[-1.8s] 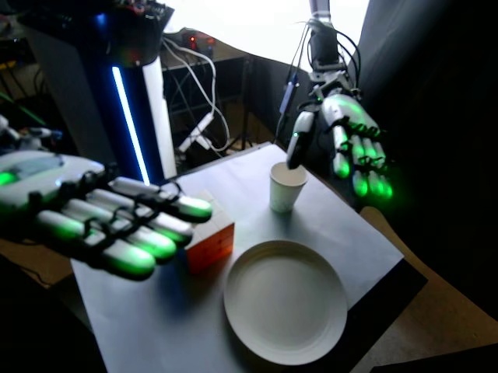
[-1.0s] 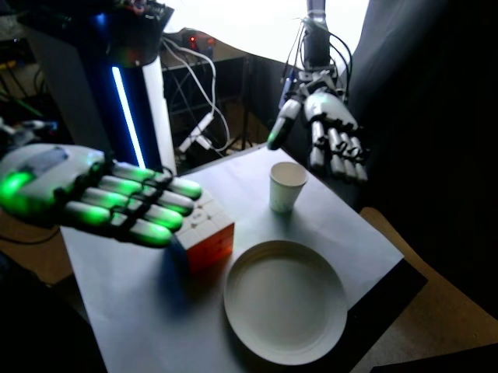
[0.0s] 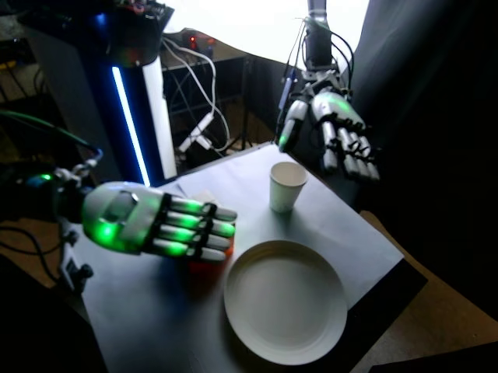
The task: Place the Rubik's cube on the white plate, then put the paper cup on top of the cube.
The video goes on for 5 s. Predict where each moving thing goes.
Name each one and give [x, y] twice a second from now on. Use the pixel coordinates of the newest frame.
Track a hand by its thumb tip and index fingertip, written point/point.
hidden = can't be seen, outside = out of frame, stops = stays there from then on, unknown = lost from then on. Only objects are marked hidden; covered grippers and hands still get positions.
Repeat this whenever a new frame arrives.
Rubik's cube: [200, 232] [200, 232] [195, 227] [223, 230] [260, 246] [278, 268] [279, 279] [280, 283] [282, 288] stops
left robot hand: [166, 215]/[237, 216] [173, 219]/[238, 223] [170, 216]/[230, 218] [191, 212]/[253, 204] [230, 228]/[296, 220] [253, 250]/[323, 254] [236, 243]/[311, 249] [204, 223]/[284, 219] [171, 202]/[258, 190] [158, 210]/[234, 204] [144, 218]/[210, 218]
right robot hand: [283, 151]/[331, 171] [283, 148]/[335, 171] [283, 149]/[334, 170] [283, 149]/[335, 170] [287, 150]/[342, 169] [288, 150]/[342, 168] [287, 150]/[339, 167] [286, 149]/[338, 165] [286, 148]/[338, 164] [282, 153]/[326, 176] [279, 158]/[315, 187]

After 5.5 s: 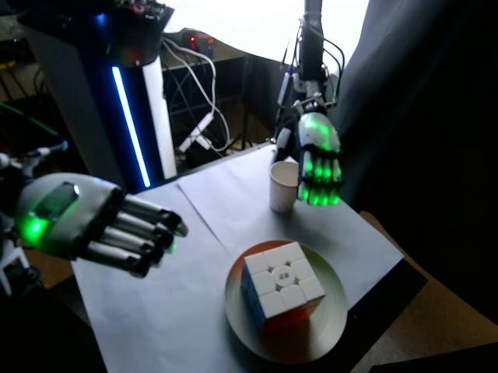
white paper cup: [287, 187] [285, 186] [284, 170] [292, 166] [302, 169] [309, 202] [314, 241] [311, 253] [306, 250] [299, 248] [294, 248]
right robot hand: [275, 163]/[303, 199] [276, 162]/[293, 192] [278, 144]/[299, 174] [284, 138]/[308, 169] [293, 136]/[321, 170] [298, 166]/[327, 209] [301, 204]/[332, 257] [299, 216]/[330, 274] [294, 213]/[323, 272] [287, 211]/[316, 269] [280, 212]/[313, 275]

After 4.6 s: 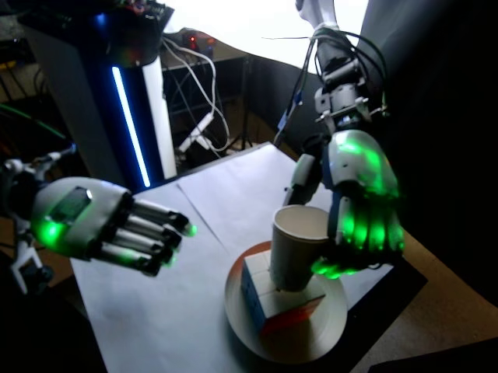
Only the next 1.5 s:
right robot hand: [286, 211]/[314, 268] [279, 212]/[313, 277] [270, 217]/[330, 286] [273, 185]/[339, 231]

